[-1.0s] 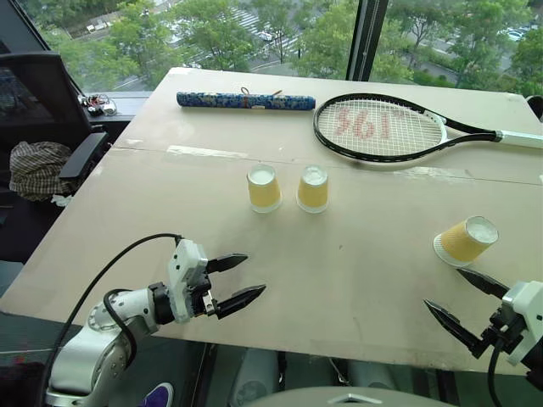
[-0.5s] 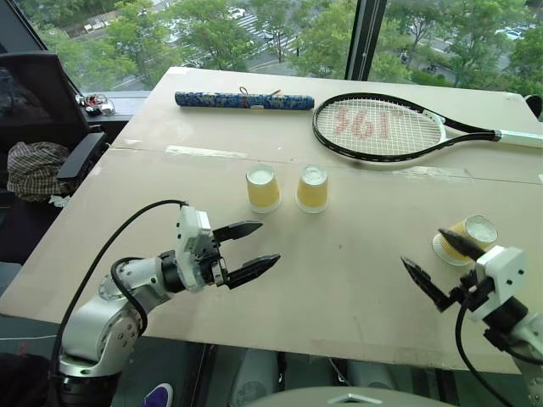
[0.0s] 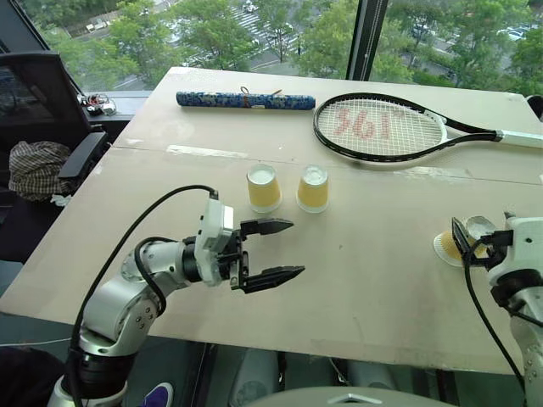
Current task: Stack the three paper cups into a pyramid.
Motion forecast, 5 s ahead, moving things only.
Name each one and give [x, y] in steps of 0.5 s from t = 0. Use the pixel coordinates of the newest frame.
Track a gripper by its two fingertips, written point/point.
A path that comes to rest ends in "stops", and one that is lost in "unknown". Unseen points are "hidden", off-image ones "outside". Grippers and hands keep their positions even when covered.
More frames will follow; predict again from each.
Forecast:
yellow paper cup: [465, 241] [469, 235] [457, 214] [426, 210] [417, 211] [414, 212] [414, 212] [414, 212] [414, 212] [414, 212] [423, 214]
yellow paper cup: [311, 189] [311, 189] [311, 189] [311, 189] [311, 189] [311, 189] [313, 189] [320, 192] [338, 202] [371, 209] [385, 211]
left gripper: [294, 224]/[305, 268] [296, 223]/[306, 269] [292, 220]/[306, 264] [285, 208]/[302, 249] [273, 186]/[295, 217] [280, 177]/[306, 199] [299, 175]/[326, 192] [312, 173]/[338, 187] [331, 183]/[354, 199] [367, 190]/[389, 208] [382, 194]/[403, 211]
right gripper: [452, 218]/[506, 212] [458, 223]/[490, 218] [446, 204]/[476, 198] [415, 202]/[446, 194] [406, 208]/[442, 191] [409, 227]/[445, 200] [411, 254]/[443, 217] [410, 269]/[441, 229] [415, 271]/[451, 236] [431, 289]/[472, 261] [434, 280]/[476, 253]

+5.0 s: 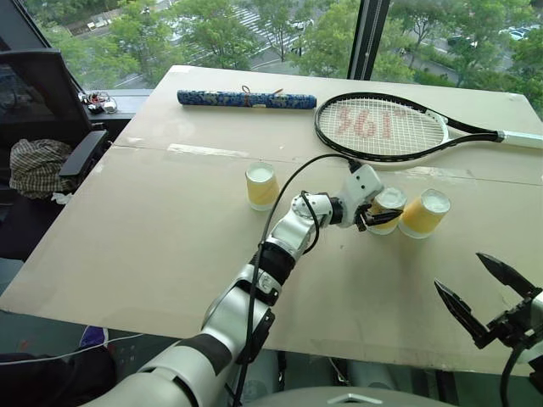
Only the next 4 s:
yellow paper cup: [262, 187] [262, 187] [262, 187] [262, 187] [325, 163] [393, 151] [428, 170] [430, 179] [423, 180]
left gripper: [382, 194]/[403, 211] [359, 159]/[380, 192] [297, 171]/[322, 195] [245, 178]/[274, 195] [318, 152]/[338, 170] [393, 137]/[408, 156] [428, 155]/[445, 176] [431, 164]/[447, 187] [406, 142]/[423, 174]
right gripper: [434, 280]/[476, 253] [427, 267]/[467, 237] [413, 268]/[447, 235] [407, 271]/[435, 237] [418, 270]/[452, 239] [428, 270]/[470, 243] [481, 264]/[524, 238] [504, 253]/[538, 221] [489, 260]/[524, 230]

